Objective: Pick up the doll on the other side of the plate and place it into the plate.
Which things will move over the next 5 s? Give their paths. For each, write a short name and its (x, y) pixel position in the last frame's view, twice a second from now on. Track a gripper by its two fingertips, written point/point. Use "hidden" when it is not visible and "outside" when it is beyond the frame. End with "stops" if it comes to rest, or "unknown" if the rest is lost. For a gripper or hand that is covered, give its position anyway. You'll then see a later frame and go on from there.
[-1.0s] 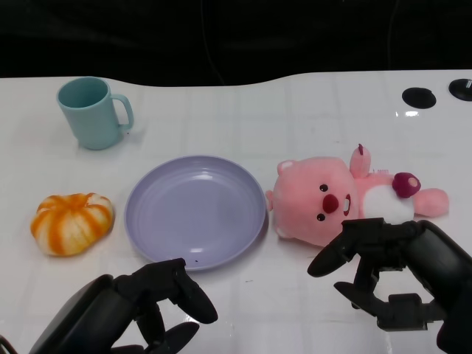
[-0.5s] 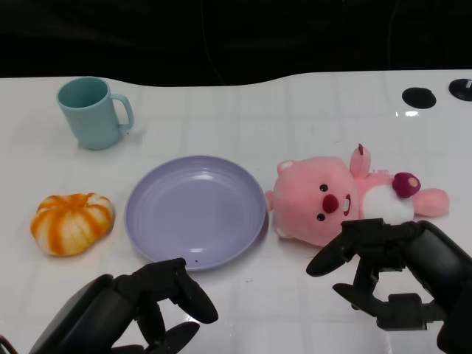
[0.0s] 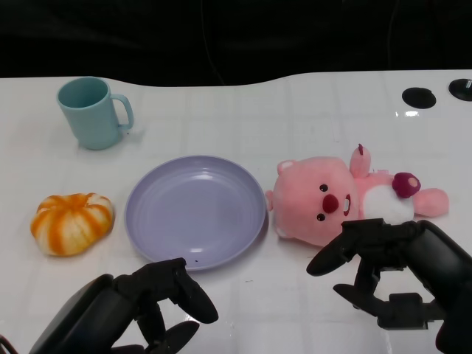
pink plush doll: (348, 201) (348, 201) (348, 201) (348, 201) (346, 196) (345, 182) (343, 176) (340, 176) (339, 173) (321, 161) (285, 165)
left gripper: (214, 319)/(197, 324) (213, 319)/(196, 323) (215, 319)/(198, 323) (216, 319)/(199, 323) (216, 323)/(198, 327) (218, 335)/(199, 339) (226, 340)/(207, 344) (226, 339)/(206, 342) (220, 334)/(200, 336) (223, 334)/(204, 337) (228, 337)/(209, 340)
right gripper: (309, 271)/(335, 288) (337, 200)/(353, 262) (355, 182)/(361, 251) (372, 164)/(370, 240) (355, 167)/(350, 221) (354, 161)/(348, 201) (351, 155)/(347, 195) (347, 154)/(348, 199) (348, 154)/(349, 190) (333, 145)/(337, 179) (293, 144)/(302, 178)

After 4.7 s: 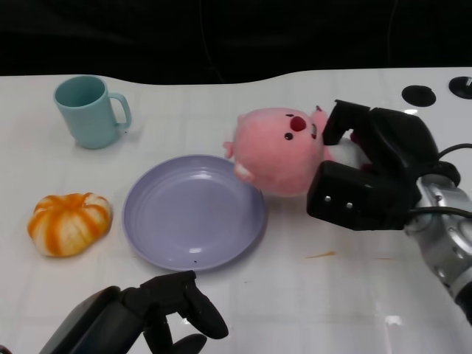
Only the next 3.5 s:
pink plush doll: (313, 156) (266, 171) (218, 187) (209, 190) stops
left gripper: (224, 335)/(205, 337) (231, 339)/(212, 342) (237, 343)/(218, 346) (239, 342)/(221, 346) (240, 339)/(222, 345) (241, 336)/(223, 343) (233, 333)/(216, 340) (224, 330)/(208, 336)
right gripper: (327, 142)/(333, 175) (270, 146)/(281, 180) (212, 150)/(229, 186) (234, 177)/(253, 205) (275, 210)/(296, 228) (316, 243)/(339, 251) (324, 265)/(344, 268) (333, 287)/(348, 285)

